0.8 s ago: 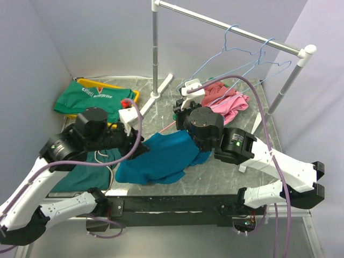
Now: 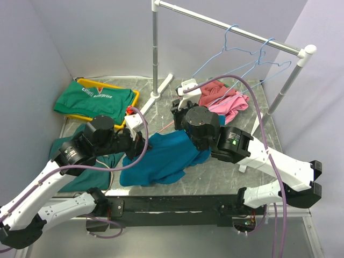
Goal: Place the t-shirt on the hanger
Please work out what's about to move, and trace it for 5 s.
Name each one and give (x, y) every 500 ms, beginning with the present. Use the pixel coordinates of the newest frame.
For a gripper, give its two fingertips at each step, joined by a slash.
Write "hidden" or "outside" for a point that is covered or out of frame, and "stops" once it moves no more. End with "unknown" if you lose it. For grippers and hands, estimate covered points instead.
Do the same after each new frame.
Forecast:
teal t-shirt: (167, 155) (163, 157) (152, 148) (141, 126) (142, 113) (145, 111) (147, 102) (151, 97) (155, 92) (153, 83) (158, 81)
pink wire hanger: (171, 130) (165, 127) (142, 112) (128, 76) (137, 55) (148, 57) (151, 47) (156, 50) (159, 46) (156, 33) (164, 33)
robot's left gripper: (152, 146)/(152, 146) (146, 149)/(146, 149) (127, 142)/(127, 142) (118, 107)/(118, 107) (123, 85)/(123, 85) (127, 85)/(127, 85) (128, 76)/(128, 76) (135, 82)/(135, 82) (139, 73)/(139, 73) (139, 61)/(139, 61) (148, 60)/(148, 60)
robot's right gripper: (172, 107)/(174, 106) (165, 115)/(186, 107) (178, 125)/(197, 120) (178, 130)/(197, 125) (173, 142)/(190, 137) (152, 164)/(162, 158) (135, 162)/(143, 157) (141, 118)/(151, 117) (149, 113)/(158, 113) (145, 129)/(155, 128) (141, 148)/(151, 146)

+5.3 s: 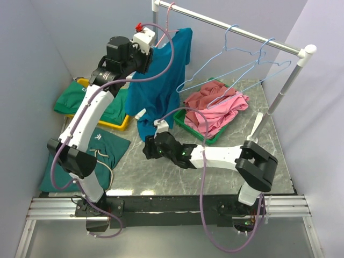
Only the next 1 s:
robot's left gripper: (146, 57)/(152, 61) (126, 62)/(147, 68) (149, 136)/(165, 142)
robot's right gripper: (143, 150)/(153, 147) (153, 146)/(167, 142) (175, 146)/(191, 144)

